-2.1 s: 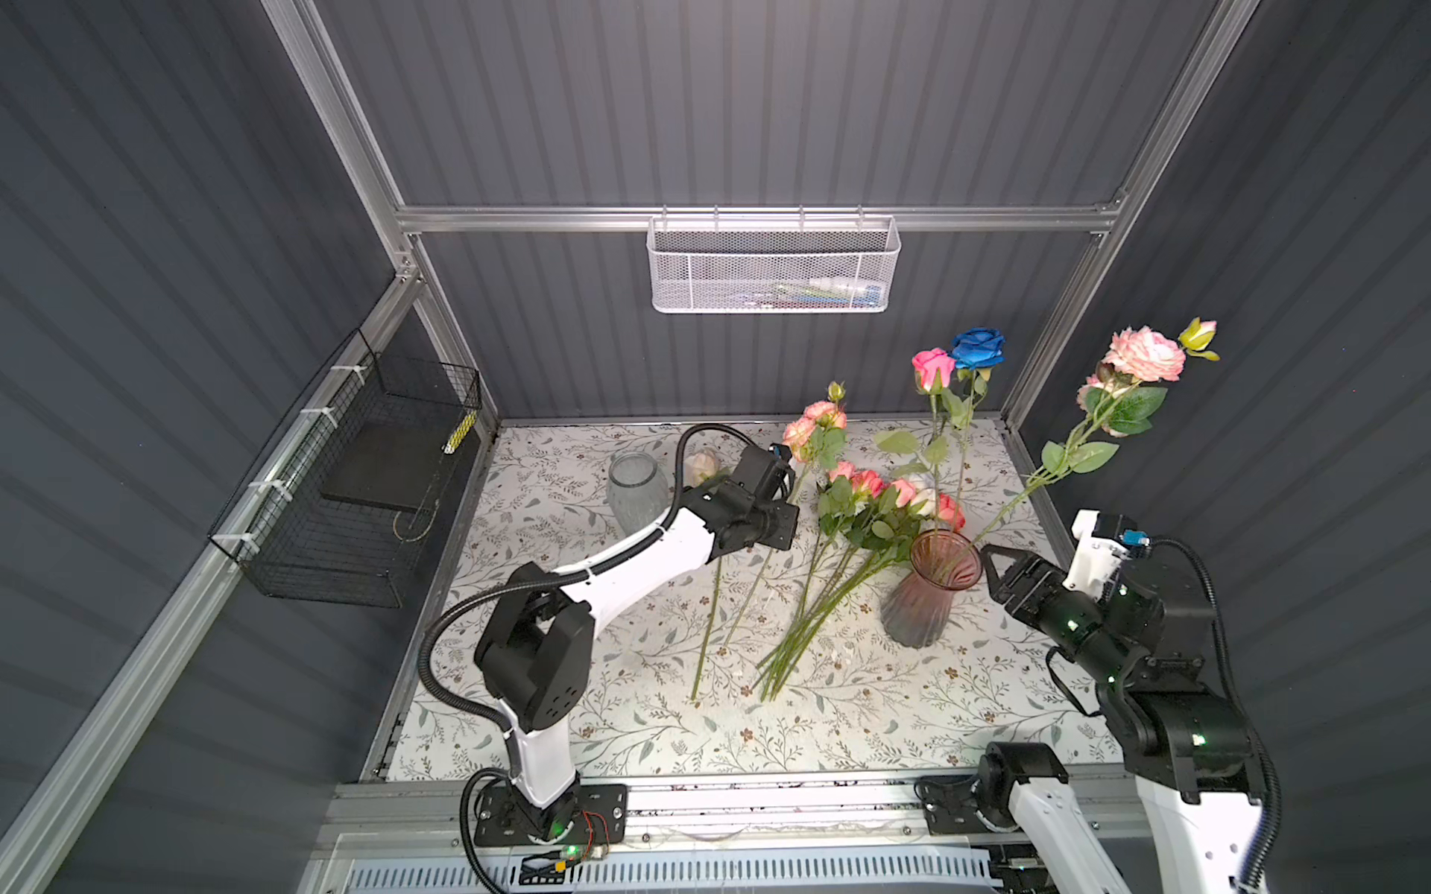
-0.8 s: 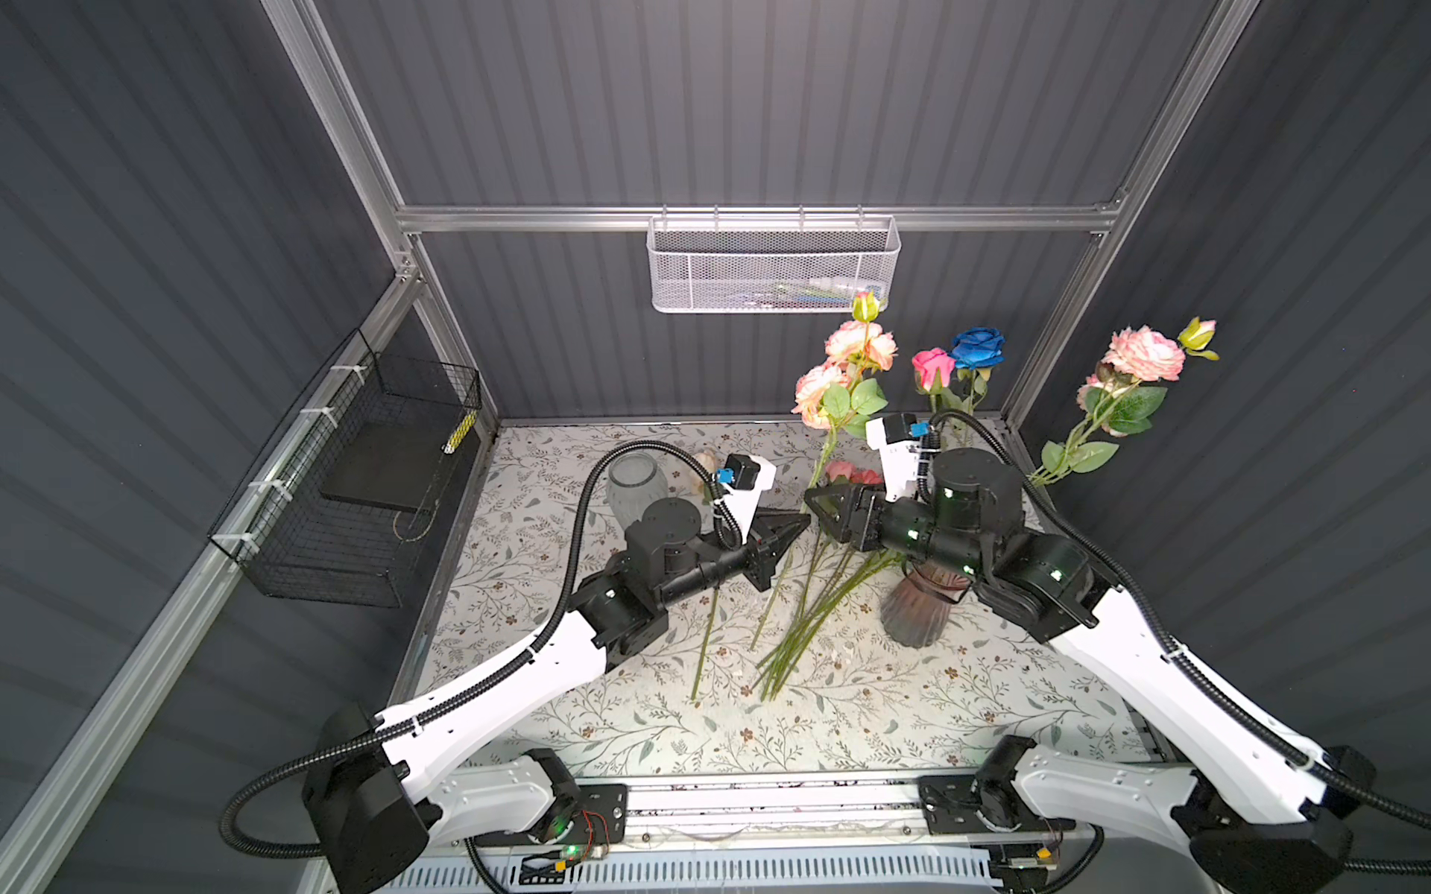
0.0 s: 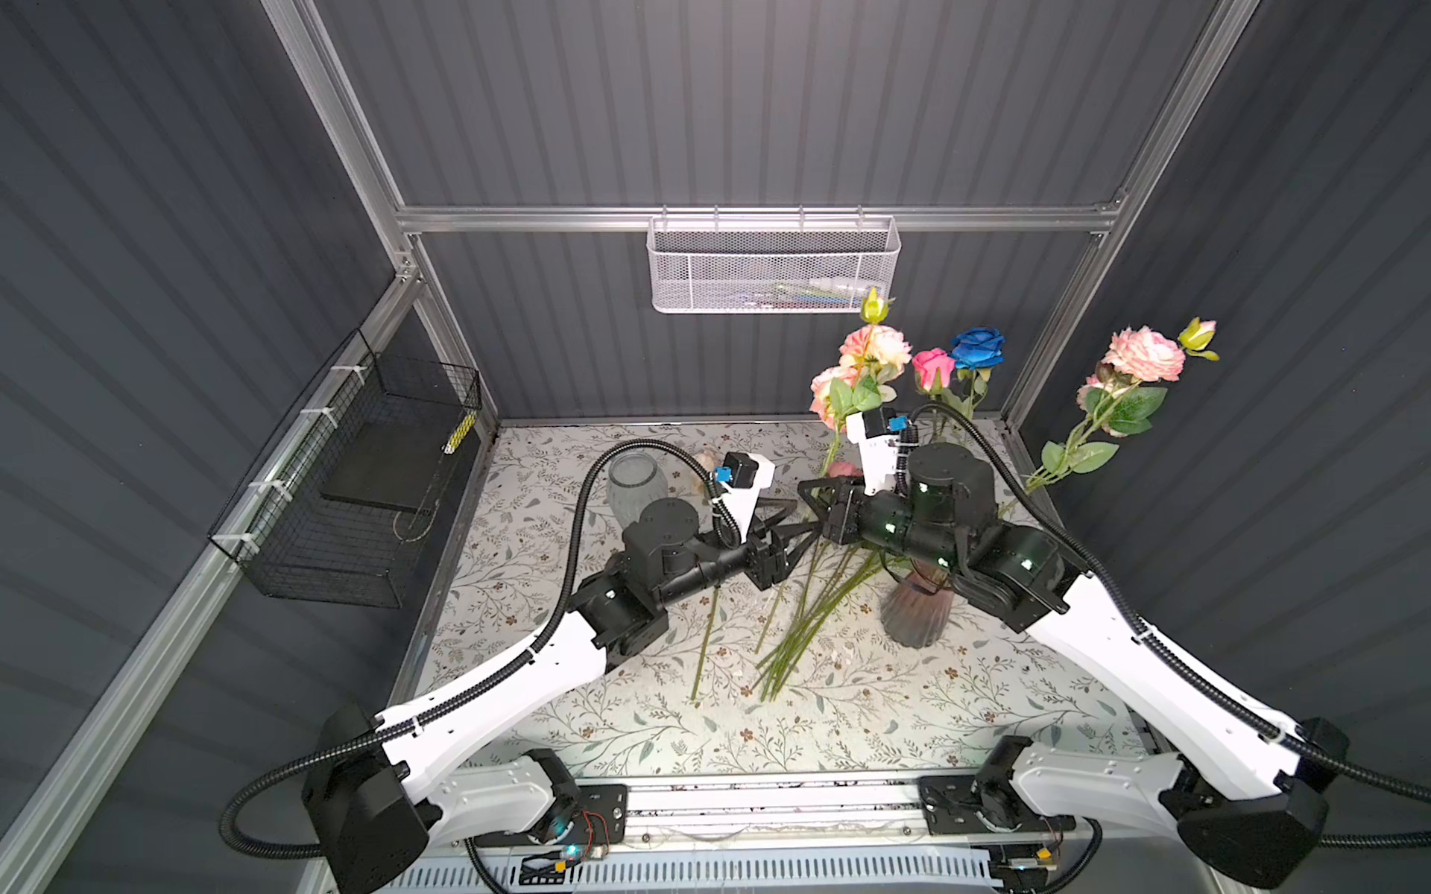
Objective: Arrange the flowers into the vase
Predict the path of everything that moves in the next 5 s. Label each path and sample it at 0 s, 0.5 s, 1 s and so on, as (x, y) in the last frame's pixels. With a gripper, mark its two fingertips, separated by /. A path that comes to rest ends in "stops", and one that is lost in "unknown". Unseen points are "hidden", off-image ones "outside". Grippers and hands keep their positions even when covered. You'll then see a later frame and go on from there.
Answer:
peach flower spray with yellow bud: (838, 449) (955, 407) (1059, 385) (998, 447) (973, 476) stops
white rose: (715, 563) (715, 563) (715, 563) (715, 563) (715, 563) (716, 562) (717, 560) (722, 544) (760, 503) (817, 462) (833, 446)
robot's left gripper: (796, 504)/(822, 525) (732, 492)/(784, 525) (732, 502)/(785, 530) (729, 523)/(783, 544) (721, 516)/(776, 532) (706, 510)/(739, 514) (708, 548)/(731, 554) (724, 555)/(725, 556) (753, 487)/(755, 487) (810, 475)/(811, 476) (829, 492)/(830, 493)
robot's right gripper: (800, 487)/(803, 487) (902, 451)/(905, 451) (1015, 427)/(1022, 427) (963, 490)/(977, 491) (962, 508)/(992, 511) (975, 507)/(1009, 510) (975, 516)/(1010, 519) (974, 519)/(1010, 522) (952, 520)/(987, 521) (879, 505)/(911, 501) (821, 479)/(849, 477)

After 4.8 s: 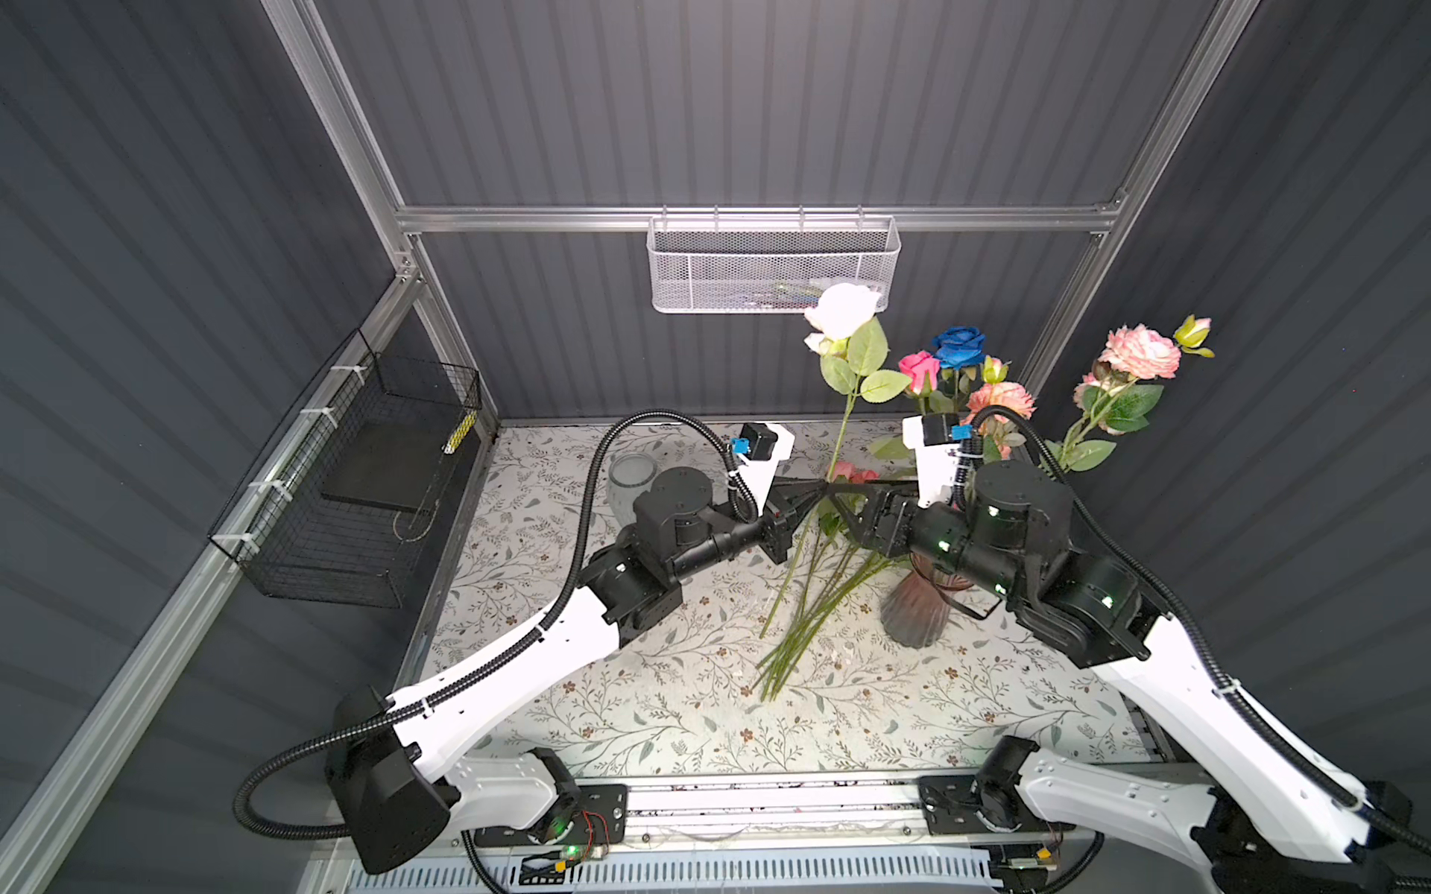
white rose: (832, 445) (835, 448) (840, 447) (920, 416) (1082, 372) (990, 432) (932, 492) (876, 568) stops
robot's left gripper: (825, 486)/(827, 487) (828, 498)/(829, 499) (822, 493)/(832, 502) (757, 487)/(804, 523) (746, 501)/(793, 531) (751, 528)/(796, 550) (761, 542)/(805, 562) (784, 563)/(814, 579) (815, 568)/(826, 575) (811, 578)/(814, 580) (810, 567)/(811, 567)
robot's right gripper: (831, 489)/(862, 485) (820, 466)/(831, 466) (824, 466)/(826, 465) (888, 451)/(890, 451) (1076, 407)/(1080, 406) (973, 474)/(979, 474) (970, 491)/(998, 490) (978, 491)/(1011, 490) (999, 493)/(1037, 493) stops

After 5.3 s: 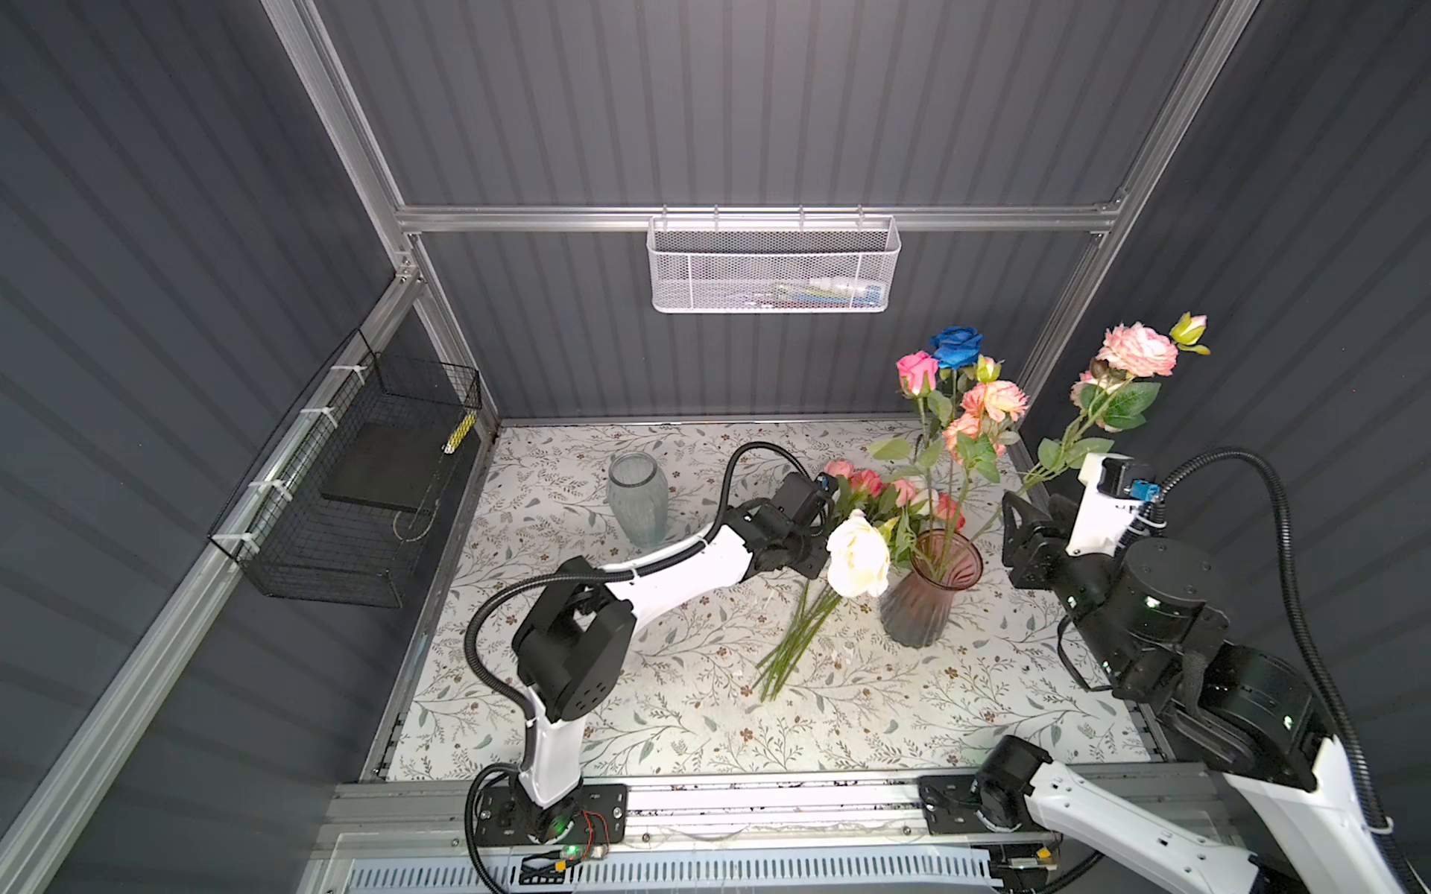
large coral rose: (827, 565) (824, 550) (820, 534) (788, 481) (801, 401) (855, 351) (883, 343) (890, 345) (894, 342) (1100, 293) (1165, 310)
robot's left gripper: (811, 544)/(823, 551) (808, 570)/(813, 574) (808, 544)/(810, 545) (754, 532)/(757, 533) (749, 453)/(752, 454) (797, 410)/(800, 412) (818, 419)/(820, 421) (814, 413)/(826, 425) (775, 407)/(831, 456) (668, 435)/(738, 471) (649, 480)/(717, 498)
robot's right gripper: (1004, 495)/(1047, 497) (1000, 497)/(1044, 498) (998, 496)/(1042, 498) (985, 493)/(1030, 494) (915, 452)/(962, 445) (833, 408)/(874, 395) (816, 392)/(830, 388) (819, 386)/(821, 386) (830, 384)/(832, 383) (947, 322)/(951, 322) (1117, 356)/(1121, 356)

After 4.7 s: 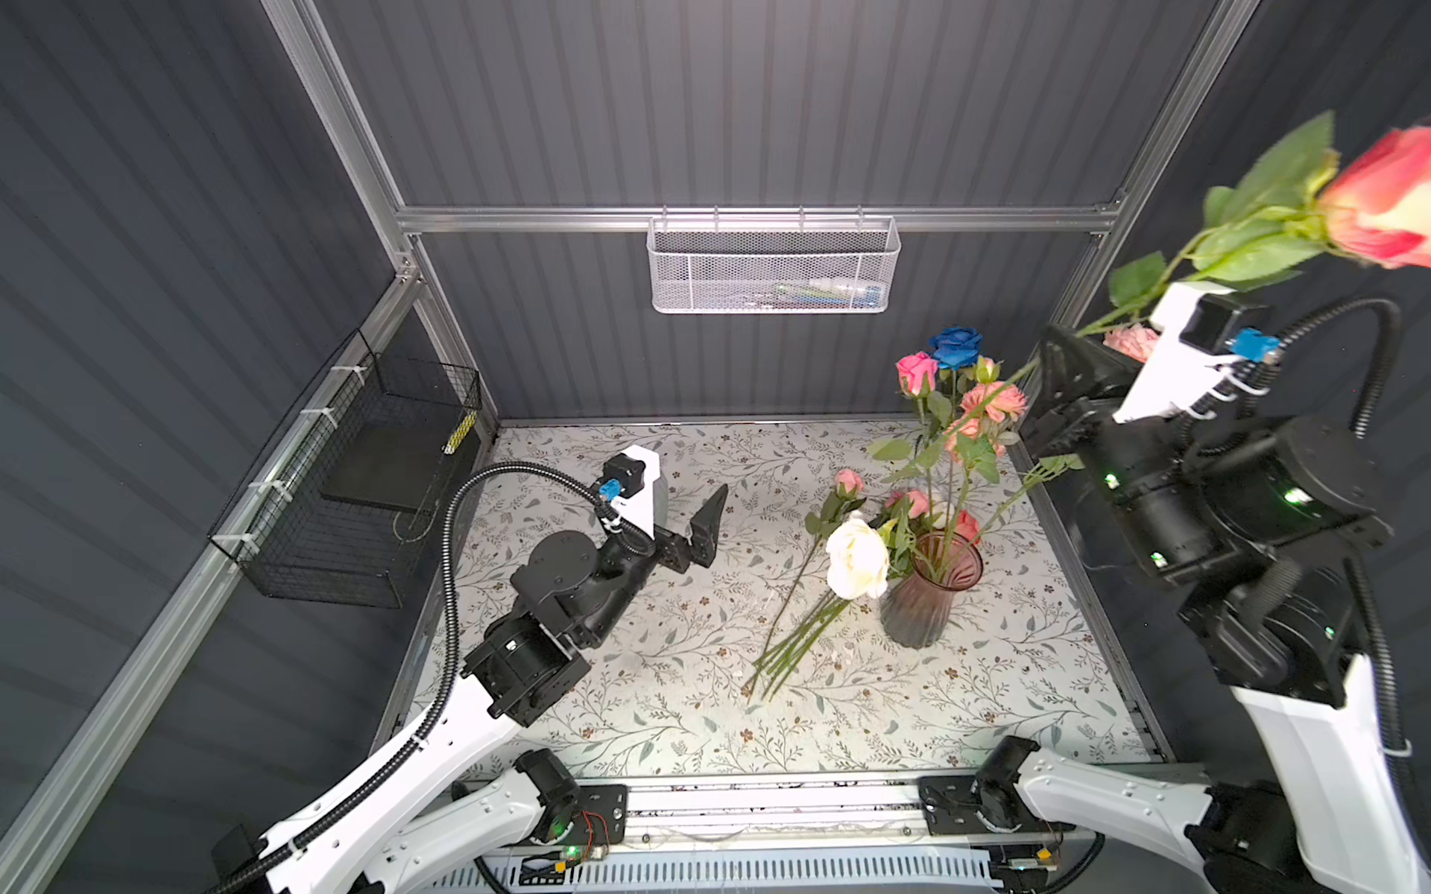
peach flower spray with yellow bud: (966, 474) (966, 474) (966, 474) (966, 474) (966, 474) (966, 474) (966, 474) (966, 474) (964, 470) (942, 465) (933, 465)
white rose: (883, 563) (883, 563) (882, 564) (881, 565) (881, 565) (881, 565) (881, 565) (881, 565) (877, 562) (851, 545) (844, 548)
large coral rose: (1196, 270) (1137, 344) (1054, 401) (959, 449) (930, 460) (930, 460) (930, 460) (930, 460) (926, 460) (906, 464) (897, 465)
blue rose: (950, 449) (950, 449) (950, 449) (950, 449) (950, 449) (950, 449) (950, 449) (950, 449) (946, 447) (921, 445) (909, 445)
bright pink rose: (923, 467) (923, 467) (923, 467) (923, 467) (923, 467) (923, 467) (923, 467) (923, 467) (920, 467) (901, 471) (891, 472)
long pale pink peony spray: (1071, 445) (1071, 445) (1070, 444) (1069, 443) (1069, 443) (1069, 443) (1069, 443) (1069, 443) (1053, 433) (1008, 420) (994, 416)
robot's left gripper: (656, 460)/(725, 488) (645, 486)/(712, 498) (649, 500)/(714, 511) (656, 504)/(720, 515) (657, 509)/(721, 519) (634, 520)/(699, 522) stops
robot's right gripper: (1046, 329)/(1050, 329) (1061, 396)/(1065, 396) (976, 458)/(981, 457) (945, 482)/(977, 480) (986, 476)/(1023, 479) (1015, 542)/(1052, 554) (969, 573)/(1000, 588) (964, 563)/(988, 576) (956, 567)/(970, 574) (952, 564)/(958, 567) (945, 567)/(950, 571)

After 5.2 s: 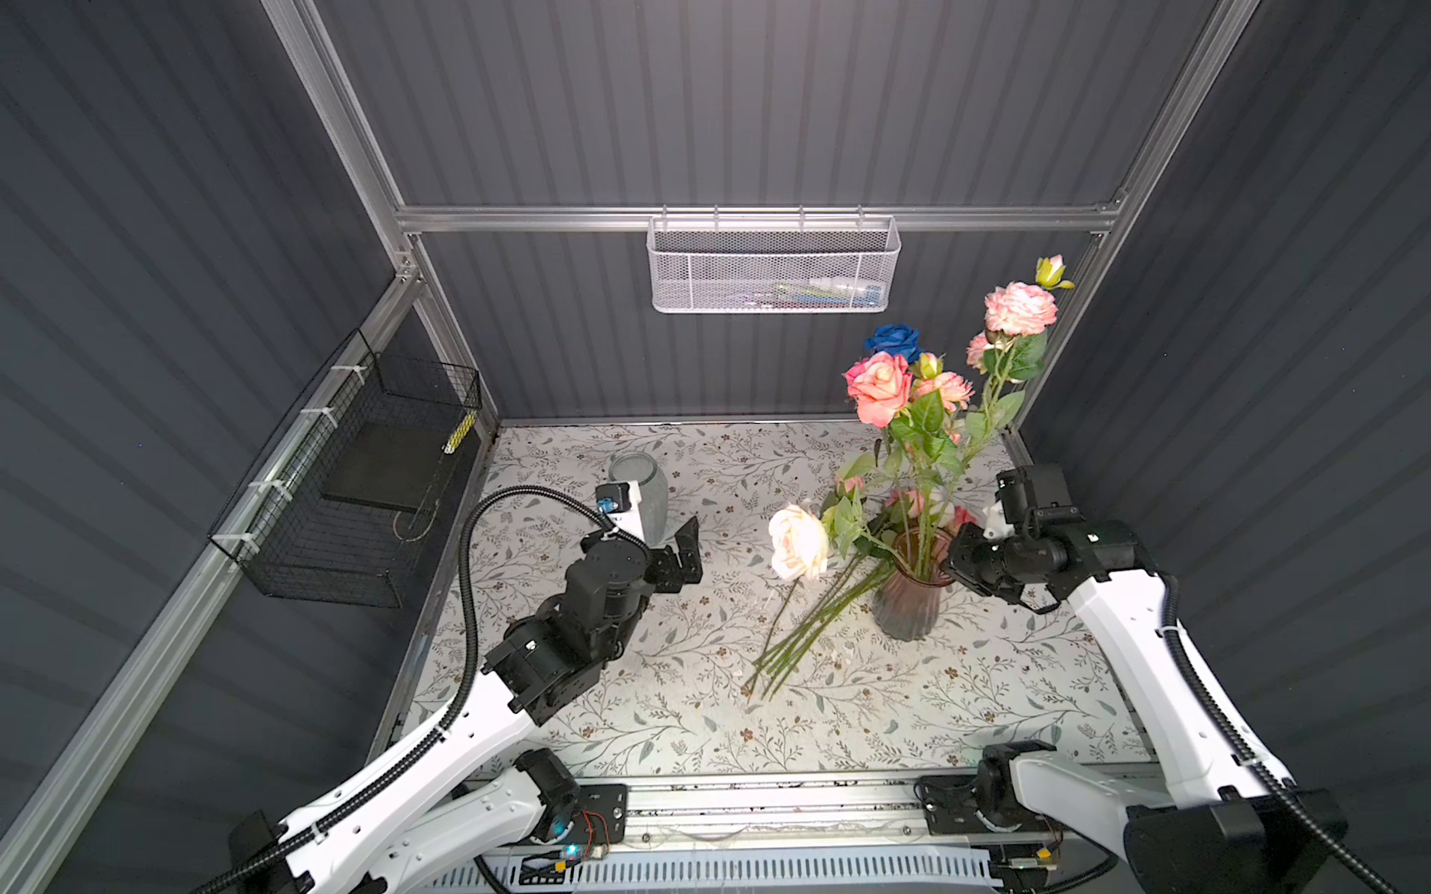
peach flower spray with yellow bud: (930, 465) (917, 407) (845, 371) (783, 362) stops
white rose: (843, 550) (812, 516) (791, 498) (733, 460) (723, 454) (697, 416) (696, 429) stops
large coral rose: (894, 465) (874, 402) (798, 380) (738, 422) (737, 425) (720, 401) stops
pink ribbed glass vase: (912, 583) (876, 527) (818, 476) (771, 463) stops
blue rose: (906, 445) (888, 384) (794, 351) (754, 346) stops
bright pink rose: (888, 472) (863, 413) (780, 382) (740, 369) stops
long pale pink peony spray: (991, 416) (984, 362) (915, 333) (834, 322) (827, 322) (827, 325) (838, 333) stops
robot's left gripper: (631, 523)/(695, 522) (629, 521)/(694, 520) (623, 526)/(689, 525) (618, 529)/(685, 529) (619, 525)/(686, 525) (624, 526)/(691, 527) (625, 519)/(692, 520) (555, 467)/(617, 453) (564, 447)/(606, 435) (587, 471)/(623, 462) (604, 487)/(634, 481)
robot's right gripper: (943, 566)/(948, 569) (906, 510)/(911, 513) (836, 463)/(840, 466) (789, 440)/(793, 443) (783, 436)/(791, 440) (787, 428)/(790, 430) (783, 417)/(802, 429) (831, 430)/(858, 441) (882, 485)/(919, 493) (894, 511)/(935, 518) (894, 516)/(936, 523)

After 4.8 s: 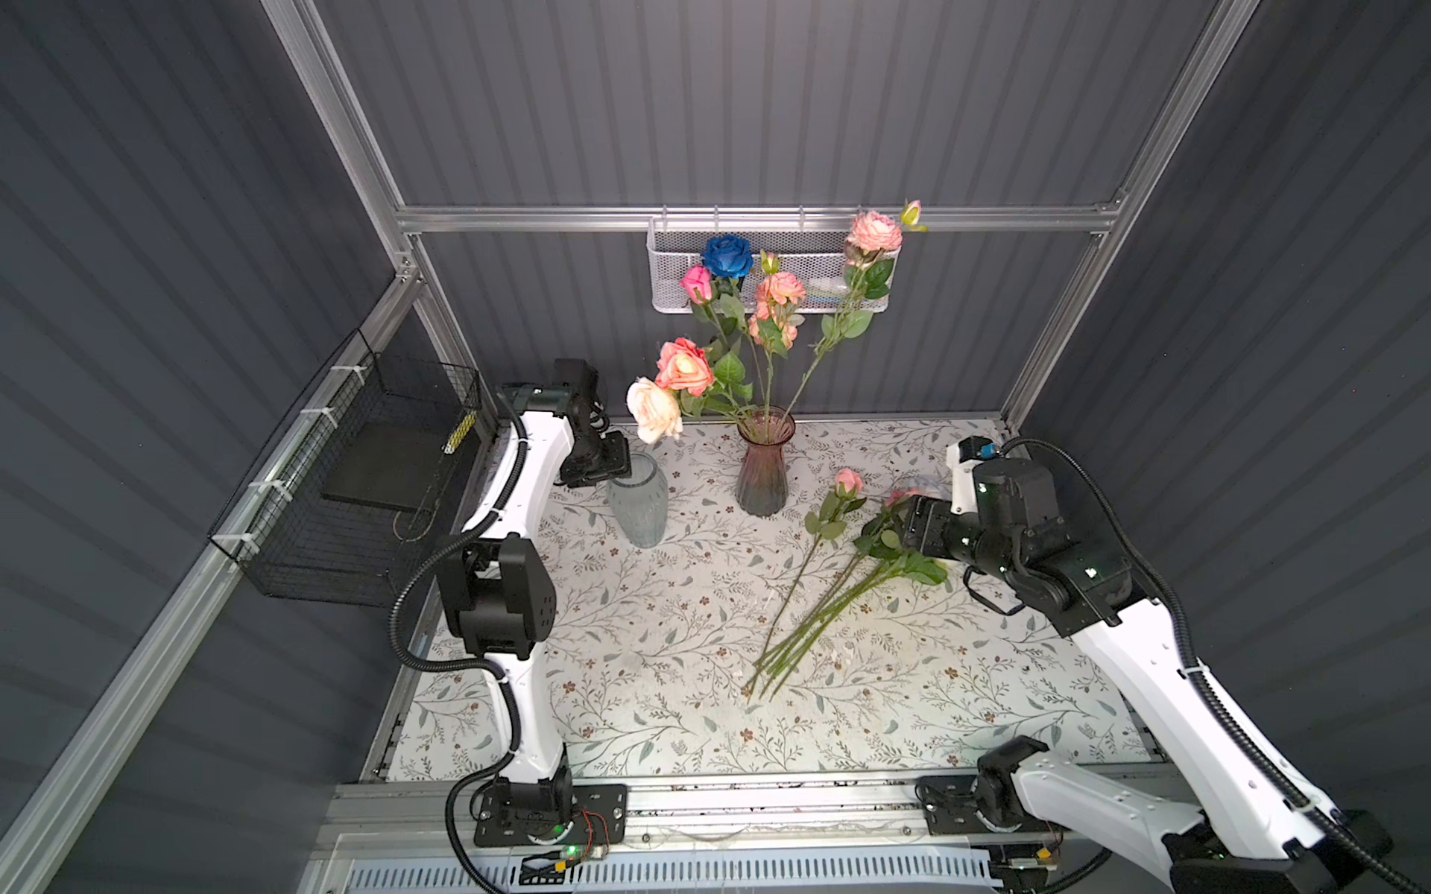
grey-blue glass vase: (637, 501) (637, 498) (644, 500) (653, 503) (659, 540) (666, 577) (702, 602) (727, 605) stops
robot's left gripper: (598, 481)/(630, 474) (607, 489)/(629, 485) (610, 498)/(620, 497) (618, 502)/(624, 501) (629, 515)/(636, 516) (614, 556)/(621, 558) (672, 588)/(679, 591) (703, 572)/(710, 576) (693, 546)/(723, 567) (653, 520)/(699, 545) (550, 539)/(617, 532)
robot's right gripper: (894, 511)/(935, 517) (898, 515)/(939, 522) (899, 516)/(940, 523) (898, 516)/(938, 523) (899, 515)/(939, 523) (898, 517)/(937, 524) (899, 520)/(937, 527) (899, 523)/(938, 530) (899, 525)/(938, 533) (877, 540)/(894, 545) (846, 563)/(859, 570)

